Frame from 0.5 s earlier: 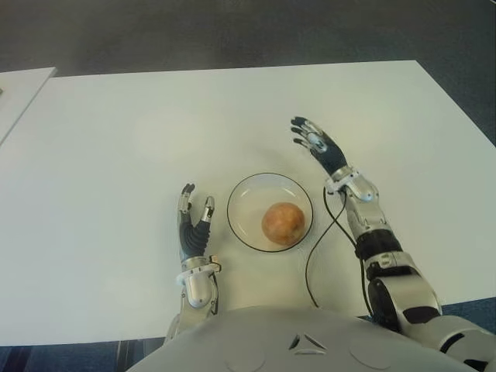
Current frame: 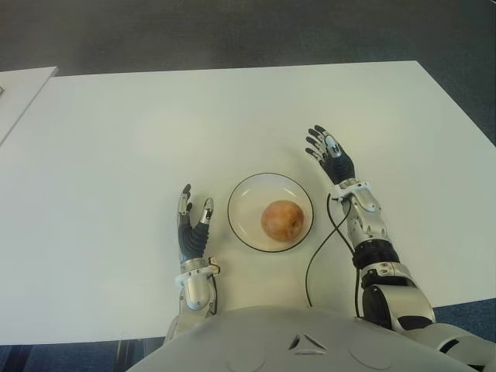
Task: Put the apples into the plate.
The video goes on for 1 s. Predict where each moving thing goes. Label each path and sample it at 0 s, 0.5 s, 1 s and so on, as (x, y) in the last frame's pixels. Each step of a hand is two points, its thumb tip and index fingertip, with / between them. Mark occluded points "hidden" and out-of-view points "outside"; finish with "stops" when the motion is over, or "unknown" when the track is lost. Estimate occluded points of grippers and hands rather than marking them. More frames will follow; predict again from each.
red-yellow apple: (282, 221) (284, 212) (283, 211)
right robot hand: (324, 133)/(315, 126) (341, 153)/(338, 142) (322, 161)/(326, 144)

